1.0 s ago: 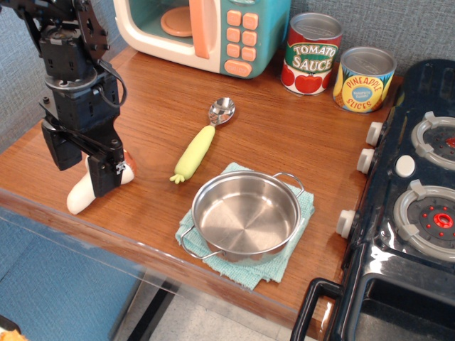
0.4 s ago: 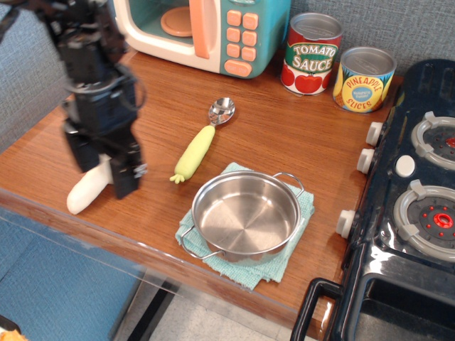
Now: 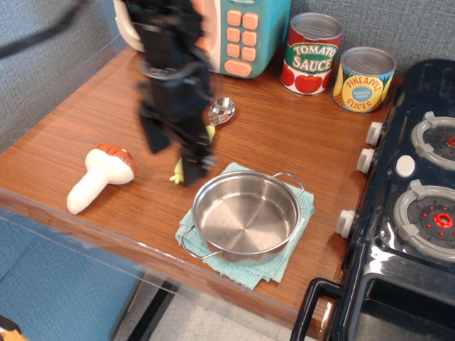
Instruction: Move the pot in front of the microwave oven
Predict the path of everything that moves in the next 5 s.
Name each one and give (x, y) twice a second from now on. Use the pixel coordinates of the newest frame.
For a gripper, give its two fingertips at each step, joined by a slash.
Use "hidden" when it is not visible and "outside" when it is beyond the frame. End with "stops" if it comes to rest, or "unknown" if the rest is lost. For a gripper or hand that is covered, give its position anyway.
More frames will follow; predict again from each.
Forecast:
steel pot: (246, 217) (246, 217) (246, 212) (250, 211) (254, 210) (254, 210) (254, 210) (255, 211) (256, 212) (257, 207) (252, 193)
black robot gripper: (159, 149)/(193, 181) (203, 175)/(231, 201) (213, 190)/(225, 200) (216, 186)/(238, 204) (220, 181)/(250, 208) (220, 181)/(251, 210) (220, 170)/(253, 205) (220, 177)/(250, 205) (220, 185)/(245, 205) (222, 179)/(236, 186) (218, 161)/(229, 163)

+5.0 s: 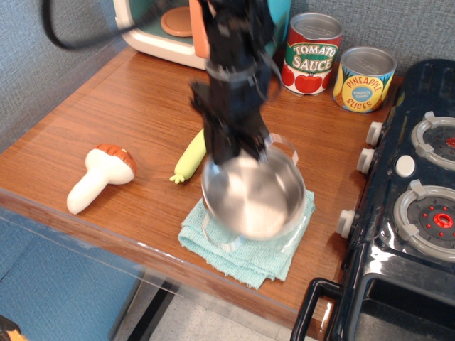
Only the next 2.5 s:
steel pot: (252, 193) (199, 137) (145, 81) (148, 89) (151, 92) (151, 92)
black robot gripper: (218, 161)/(229, 163) (162, 112)/(172, 114) (107, 63)/(116, 65) (107, 74)/(117, 78) (108, 80)/(125, 86) (97, 69)/(133, 83)

